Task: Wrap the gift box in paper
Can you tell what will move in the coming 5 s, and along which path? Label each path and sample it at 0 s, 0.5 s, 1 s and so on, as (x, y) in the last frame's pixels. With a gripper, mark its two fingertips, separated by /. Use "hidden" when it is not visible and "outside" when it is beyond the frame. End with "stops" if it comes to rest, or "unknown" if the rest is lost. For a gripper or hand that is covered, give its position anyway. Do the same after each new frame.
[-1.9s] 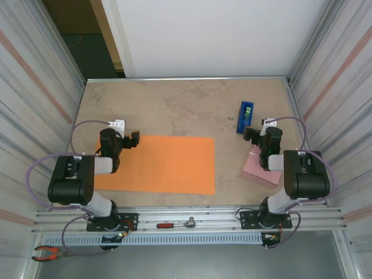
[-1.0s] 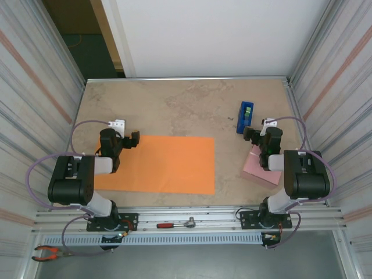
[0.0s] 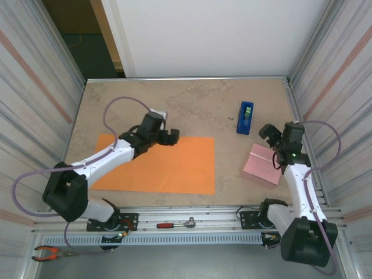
pink gift box: (263, 166) (263, 166) (264, 165) (264, 164) (265, 163) (265, 163) (265, 163) (266, 163) (251, 150) (237, 137) (192, 143)
orange wrapping paper: (154, 164) (155, 163) (160, 159) (165, 155) (171, 151) stops
robot's left gripper: (155, 130)/(175, 133) (174, 154)/(193, 157) (193, 135)/(210, 138) (212, 136)/(225, 138) (232, 154)/(244, 157) (236, 151)/(248, 154) (243, 156)/(255, 159) (245, 157)/(256, 160) (244, 152)/(252, 153) (218, 141)/(226, 141) (173, 144)/(182, 143)
robot's right gripper: (266, 130)/(282, 143) (264, 148)/(277, 163) (263, 149)/(275, 165) (272, 150)/(281, 168) (274, 150)/(284, 168) (276, 147)/(286, 165) (279, 155)/(289, 174) (271, 157)/(280, 175) (272, 155)/(276, 163) (247, 136)/(253, 142) (198, 132)/(206, 135)

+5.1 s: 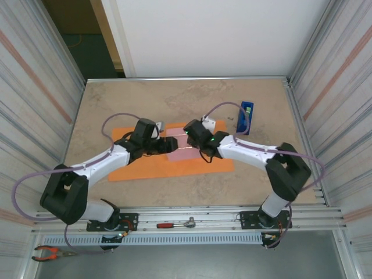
pink gift box: (183, 144) (182, 147) (182, 147) (190, 149) (194, 149) (194, 149) (194, 149) (191, 143) (186, 142) (182, 143) (177, 143)
orange wrapping paper: (171, 151) (168, 150) (167, 149) (175, 149) (179, 149) (179, 149) (179, 149) (179, 148) (177, 148) (176, 148) (174, 147)
robot's left gripper: (168, 147)/(178, 145) (156, 144)/(167, 141) (152, 139)/(165, 135) (154, 139)/(166, 135) (157, 142)/(169, 138) (170, 149)/(180, 147) (177, 147)/(185, 146) (176, 141)/(183, 139) (168, 136)/(175, 134) (164, 137)/(171, 135) (159, 142)/(167, 140)
robot's right gripper: (193, 136)/(201, 139) (185, 137)/(202, 144) (205, 139)/(217, 147) (216, 148)/(225, 155) (217, 143)/(229, 151) (207, 146)/(219, 152) (204, 149)/(212, 153) (203, 146)/(207, 148) (197, 141)/(200, 143) (192, 140)/(196, 142) (185, 138)/(193, 142)

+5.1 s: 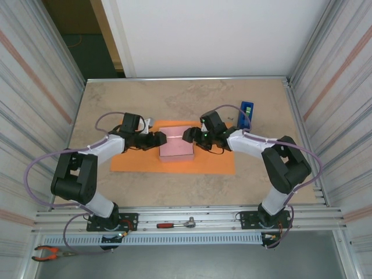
pink gift box: (176, 144) (176, 144) (177, 144) (180, 146) (185, 147) (185, 146) stops
robot's left gripper: (158, 143)/(167, 141) (149, 146)/(159, 141) (147, 152)/(156, 146) (148, 153)/(160, 147) (162, 146)/(173, 143) (167, 149)/(177, 146) (170, 137)/(180, 135) (169, 140)/(179, 138) (168, 142)/(178, 139) stops
robot's right gripper: (184, 138)/(194, 142) (205, 151)/(210, 154) (214, 155)/(218, 158) (216, 157)/(220, 159) (207, 139)/(216, 144) (198, 144)/(204, 147) (200, 145)/(203, 146) (200, 144)/(203, 146) (199, 144)/(202, 146) (199, 146)/(202, 148) (201, 139)/(210, 145)

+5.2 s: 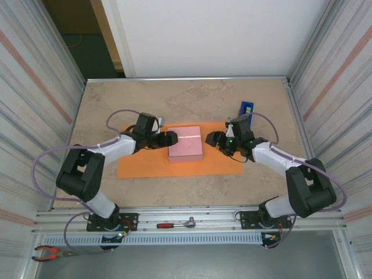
robot's right gripper: (206, 140)/(215, 146) (208, 144)/(217, 150) (231, 149)/(241, 158) (235, 161)/(244, 169) (227, 162)/(236, 168) (232, 161)/(241, 169) (223, 157)/(232, 163) (231, 162)/(242, 169) (219, 154)/(229, 159) (221, 138)/(230, 143) (226, 155)/(233, 159)

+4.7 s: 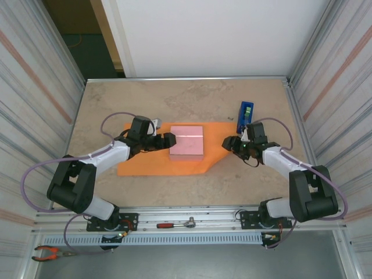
pink gift box: (187, 143) (187, 143) (186, 144) (183, 145) (181, 145) (181, 145) (181, 145) (181, 146) (180, 146) (179, 145) (176, 144)
orange wrapping paper: (177, 148) (179, 148) (178, 149) (171, 148) (167, 147) (166, 147) (164, 146) (164, 146) (161, 146) (158, 146) (156, 146)
robot's left gripper: (163, 143)/(175, 141) (164, 142)/(176, 140) (164, 142)/(176, 140) (165, 139)/(177, 137) (172, 126)/(183, 125) (192, 124)/(204, 124) (198, 129)/(210, 130) (206, 133)/(206, 133) (197, 134)/(197, 134) (182, 137)/(183, 137) (175, 135)/(176, 135)
robot's right gripper: (224, 144)/(232, 149) (230, 158)/(235, 161) (230, 162)/(230, 162) (211, 150)/(212, 151) (205, 152)/(206, 152) (201, 153)/(201, 153) (199, 154)/(199, 154) (198, 153)/(199, 153) (205, 141)/(216, 142) (199, 143)/(206, 144) (186, 144)/(187, 144)

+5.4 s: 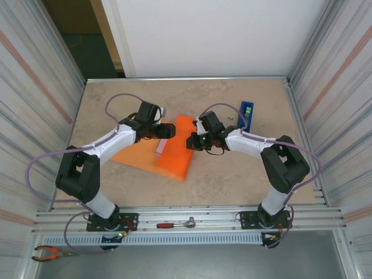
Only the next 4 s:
pink gift box: (174, 143) (174, 143) (182, 147) (188, 148) stops
orange wrapping paper: (155, 146) (154, 146) (160, 150) (166, 151) stops
robot's left gripper: (161, 132)/(173, 132) (163, 137)/(177, 137) (168, 142)/(178, 142) (173, 145)/(182, 142) (168, 144)/(179, 141) (167, 135)/(181, 131) (170, 140)/(183, 137) (171, 140)/(181, 138) (172, 139)/(180, 138)
robot's right gripper: (186, 145)/(187, 145) (186, 145)/(186, 145) (195, 136)/(197, 136) (199, 141)/(203, 142) (194, 148)/(194, 148) (193, 148)/(193, 148) (192, 148)/(193, 148) (192, 142)/(197, 142) (190, 149)/(190, 149)

